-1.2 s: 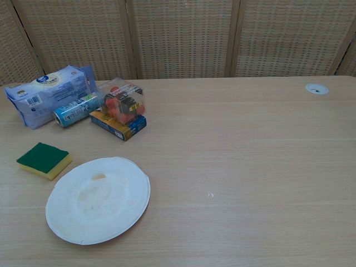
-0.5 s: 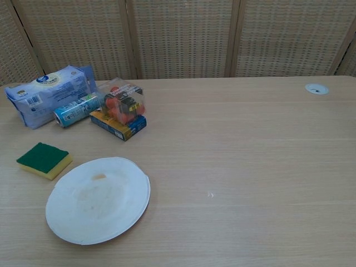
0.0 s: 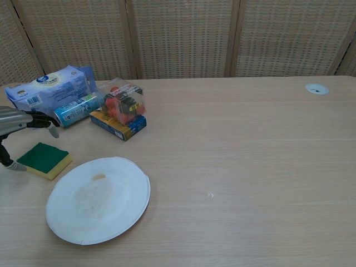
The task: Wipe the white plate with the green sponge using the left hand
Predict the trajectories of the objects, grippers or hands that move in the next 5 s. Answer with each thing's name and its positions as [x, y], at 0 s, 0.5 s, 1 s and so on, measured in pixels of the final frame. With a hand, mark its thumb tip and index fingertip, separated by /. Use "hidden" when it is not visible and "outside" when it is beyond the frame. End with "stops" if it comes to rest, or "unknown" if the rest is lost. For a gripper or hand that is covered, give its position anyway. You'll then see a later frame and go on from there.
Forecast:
green and yellow sponge: [44, 161] [44, 161] [50, 146] [70, 154] [89, 166] [95, 173] [98, 172] [103, 164] [104, 173] [104, 167] [108, 170]
five-fingered robot hand: [25, 169]/[57, 137] [38, 175]/[71, 146] [46, 158]/[69, 132] [66, 164]/[85, 135] [87, 175]/[103, 144] [96, 181]/[110, 152] [99, 182]/[114, 153] [104, 173]/[118, 143] [106, 180]/[119, 152] [106, 175]/[119, 146] [111, 178]/[123, 149]

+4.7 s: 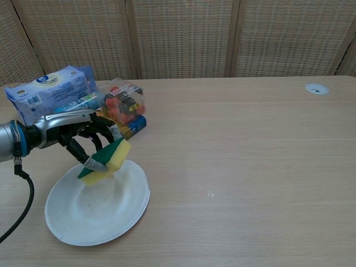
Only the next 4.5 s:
green and yellow sponge: [105, 162] [110, 175] [111, 163] [115, 164] [116, 175] [116, 167] [114, 162] [60, 137] [39, 151] [37, 156]
white plate: [97, 202] [97, 201] [97, 201] [95, 201] [89, 198] [93, 200] stops
five-fingered robot hand: [106, 170]/[120, 140] [113, 183]/[125, 155] [114, 171]/[125, 142] [118, 172]/[130, 144] [122, 184]/[132, 157] [121, 176]/[131, 148] [118, 170]/[128, 142] [65, 146]/[75, 119] [35, 157]/[58, 114] outside

